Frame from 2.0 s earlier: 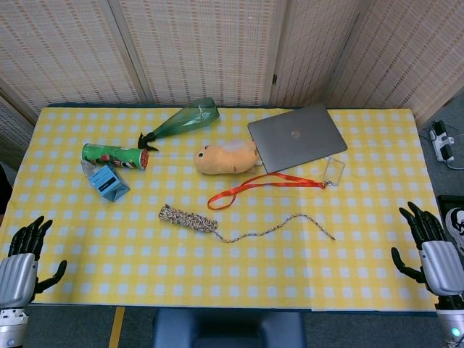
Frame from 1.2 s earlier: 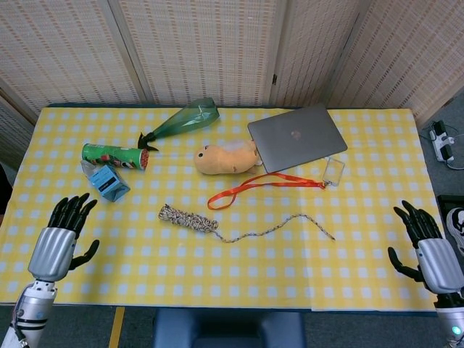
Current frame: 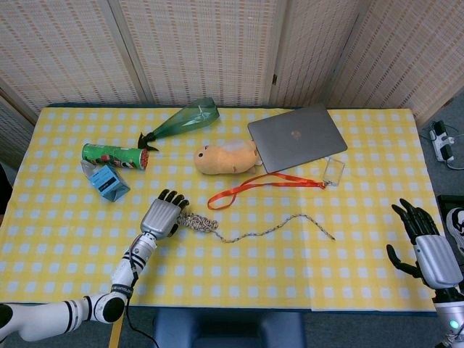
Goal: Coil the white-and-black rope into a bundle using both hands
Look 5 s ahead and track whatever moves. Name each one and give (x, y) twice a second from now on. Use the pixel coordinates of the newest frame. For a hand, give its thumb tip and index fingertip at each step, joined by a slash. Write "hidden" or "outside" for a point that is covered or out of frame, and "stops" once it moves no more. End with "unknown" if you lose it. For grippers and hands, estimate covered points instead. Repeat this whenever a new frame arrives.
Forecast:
white-and-black rope: (213, 223) (213, 223) (214, 222) (213, 219) (194, 219) (189, 223) stops
left robot hand: (176, 225)/(188, 202) (178, 223)/(185, 207) (179, 223)/(184, 208) (178, 223)/(182, 208) (158, 225)/(160, 210) (153, 231)/(154, 216) (154, 233)/(155, 218) (155, 233)/(157, 218) (154, 233)/(155, 217) stops
right robot hand: (389, 246)/(393, 206) (389, 246)/(394, 206) (392, 247)/(397, 207) (387, 246)/(391, 206) (363, 242)/(360, 203) (318, 232)/(310, 210) (290, 222)/(285, 212) (284, 220)/(280, 212) (281, 220)/(278, 213) stops

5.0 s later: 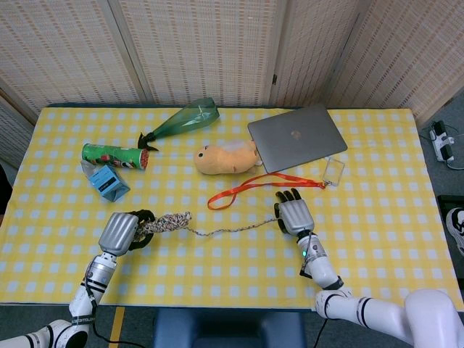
white-and-black rope: (187, 224) (186, 223) (183, 218) (186, 220) (195, 227) (202, 231) (197, 218) (189, 205) (183, 193) (174, 190) (183, 200)
left robot hand: (152, 233)/(153, 217) (151, 231)/(152, 216) (154, 224)/(154, 209) (166, 226)/(166, 209) (179, 236)/(180, 217) (190, 242)/(194, 225) (189, 229)/(191, 213) (183, 216)/(180, 199) (173, 203)/(167, 186) (161, 201)/(153, 182) (168, 214)/(164, 192)
right robot hand: (279, 220)/(277, 217) (279, 220)/(277, 217) (265, 225)/(262, 221) (247, 225)/(245, 222) (234, 206)/(232, 203) (211, 191)/(208, 187) (202, 200)/(199, 196) (212, 214)/(208, 210) (233, 221)/(231, 217) (244, 214)/(241, 211) (242, 201)/(240, 197)

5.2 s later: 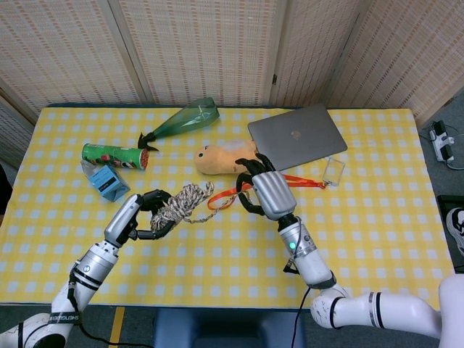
white-and-black rope: (188, 206) (199, 221) (201, 223) (194, 215) (193, 218) (191, 225) (187, 214) (182, 203) (173, 191) (160, 183) (147, 176)
left robot hand: (173, 221)/(170, 198) (186, 234)/(186, 213) (188, 232)/(191, 214) (182, 224)/(184, 207) (185, 226)/(187, 210) (190, 232)/(192, 214) (183, 222)/(182, 205) (177, 214)/(175, 197) (166, 204)/(162, 187) (153, 196)/(148, 179) (139, 189)/(134, 172)
right robot hand: (241, 194)/(239, 191) (225, 192)/(223, 189) (215, 192)/(213, 189) (209, 197)/(207, 193) (203, 199)/(201, 195) (195, 205)/(192, 200) (203, 212)/(199, 206) (211, 221)/(204, 210) (222, 228)/(204, 205) (263, 222)/(249, 193) (312, 212)/(307, 179)

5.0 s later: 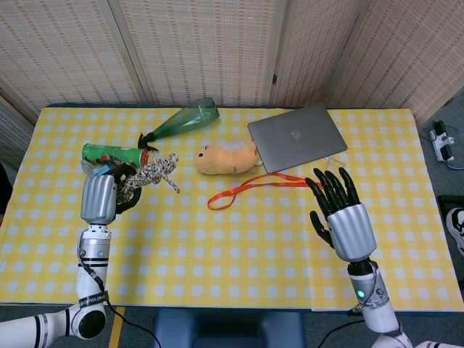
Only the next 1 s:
white-and-black rope: (147, 176) (147, 187) (145, 194)
left robot hand: (139, 189)/(134, 172) (138, 197)/(134, 180) (135, 205)/(131, 187)
right robot hand: (312, 212)/(307, 179) (335, 222)/(331, 187) (360, 250)/(358, 214)

